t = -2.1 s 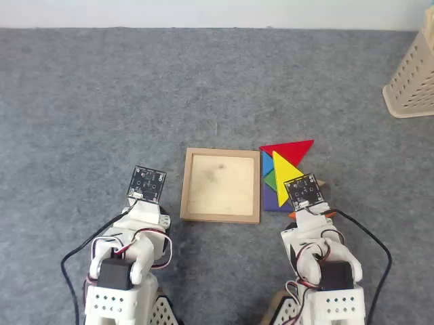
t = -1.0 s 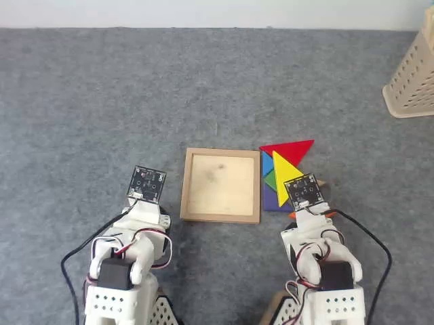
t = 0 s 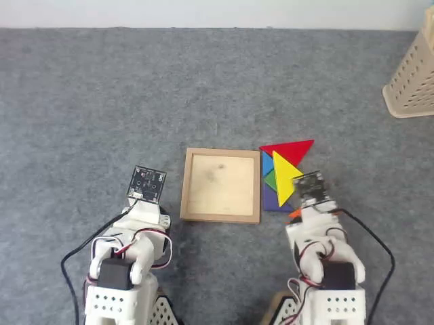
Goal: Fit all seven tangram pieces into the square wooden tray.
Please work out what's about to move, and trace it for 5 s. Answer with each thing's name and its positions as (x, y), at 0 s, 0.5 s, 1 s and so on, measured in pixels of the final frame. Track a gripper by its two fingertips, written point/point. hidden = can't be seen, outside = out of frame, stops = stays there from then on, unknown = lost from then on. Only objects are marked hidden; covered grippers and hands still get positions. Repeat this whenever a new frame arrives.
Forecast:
large yellow triangle: (286, 177) (286, 177) (286, 177) (286, 177) (286, 177) (286, 177) (283, 178) (278, 179) (273, 181) (268, 184) (267, 184)
right gripper: (306, 209)/(311, 208) (340, 206)/(346, 206) (317, 177)/(322, 175) (276, 167)/(281, 165) (289, 169)/(294, 168) (287, 171)/(292, 170) (284, 174)/(289, 173) (281, 173)/(287, 172) (276, 172)/(282, 170) (261, 163)/(266, 161) (281, 163)/(286, 162)

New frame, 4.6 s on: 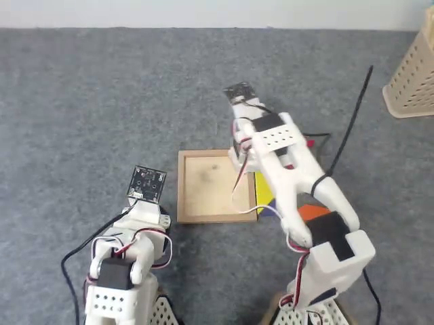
large yellow triangle: (267, 184) (267, 184) (264, 184) (258, 185) (255, 185) (251, 185) (244, 184) (226, 190) (216, 194) (213, 190) (207, 187)
right gripper: (258, 161)/(263, 159) (287, 163)/(292, 162) (294, 169)/(299, 168) (281, 176)/(286, 175) (281, 170)/(286, 168) (281, 163)/(287, 162) (260, 167)/(265, 165) (242, 170)/(247, 167) (232, 179)/(237, 176) (227, 189)/(232, 186) (218, 186)/(223, 183)

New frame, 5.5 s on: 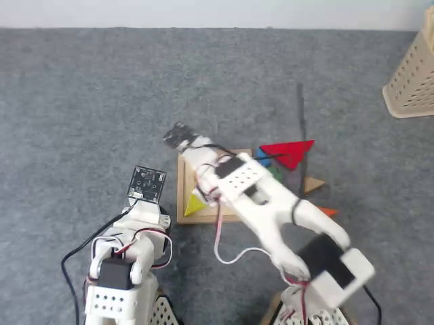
large yellow triangle: (203, 191) (203, 191) (200, 191) (195, 191) (190, 191) (198, 187) (203, 186) (202, 185) (197, 183) (193, 181) (193, 181)
right gripper: (217, 188)/(222, 185) (235, 186)/(239, 183) (223, 183)/(228, 179) (231, 179)/(236, 176) (239, 175)/(244, 172) (253, 170)/(258, 168) (256, 166)/(261, 164) (234, 179)/(239, 176) (229, 181)/(234, 178) (240, 168)/(245, 164) (277, 164)/(285, 153)

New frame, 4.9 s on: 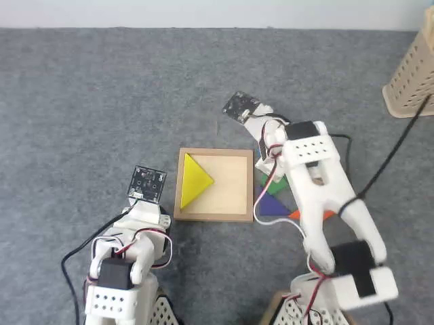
large red triangle: hidden (291, 152) (293, 152) (301, 166) (300, 168) (300, 168) (300, 168) (301, 166) (288, 163) (266, 159) (243, 156)
right gripper: (275, 164)/(282, 155) (285, 166)/(294, 147) (290, 164)/(300, 144) (290, 154)/(309, 144) (296, 159)/(314, 149) (291, 167)/(306, 150) (292, 169)/(305, 150) (293, 169)/(304, 152) (281, 168)/(291, 152) (261, 166)/(272, 150) (241, 164)/(252, 149)

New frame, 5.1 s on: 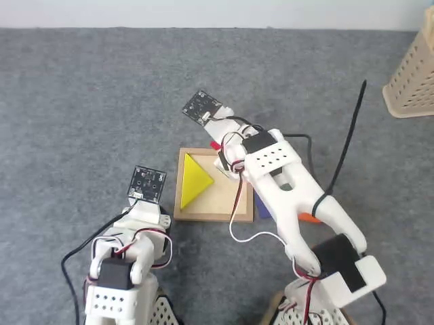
large red triangle: (239, 155) (235, 157) (230, 159) (228, 160) hidden hidden hidden hidden hidden (218, 164) (222, 159)
right gripper: (237, 163)/(248, 149) (234, 166)/(243, 151) (230, 168)/(239, 152) (226, 173)/(234, 155) (223, 179)/(230, 161) (222, 185)/(229, 166) (232, 186)/(238, 172) (238, 186)/(242, 174) (238, 183)/(242, 173) (237, 179)/(241, 171) (241, 171)/(245, 165)

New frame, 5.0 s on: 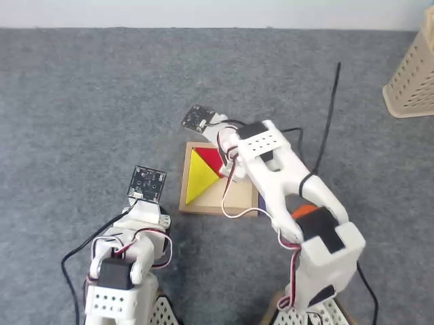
orange parallelogram: (313, 214) (313, 214) (313, 214) (313, 214) (313, 214) (313, 214) (313, 214) (310, 214) (306, 214) (302, 215) (274, 183)
purple triangle: (270, 206) (270, 206) (270, 206) (270, 206) (270, 206) (270, 206) (270, 206) (271, 203) (272, 199) (273, 196) (273, 196)
right gripper: (241, 171)/(245, 165) (250, 163)/(254, 160) (281, 171)/(287, 167) (297, 187)/(308, 181) (295, 189)/(309, 178) (288, 191)/(303, 180) (281, 193)/(297, 182) (285, 201)/(300, 190) (292, 210)/(304, 199) (299, 219)/(309, 208) (271, 187)/(283, 179)

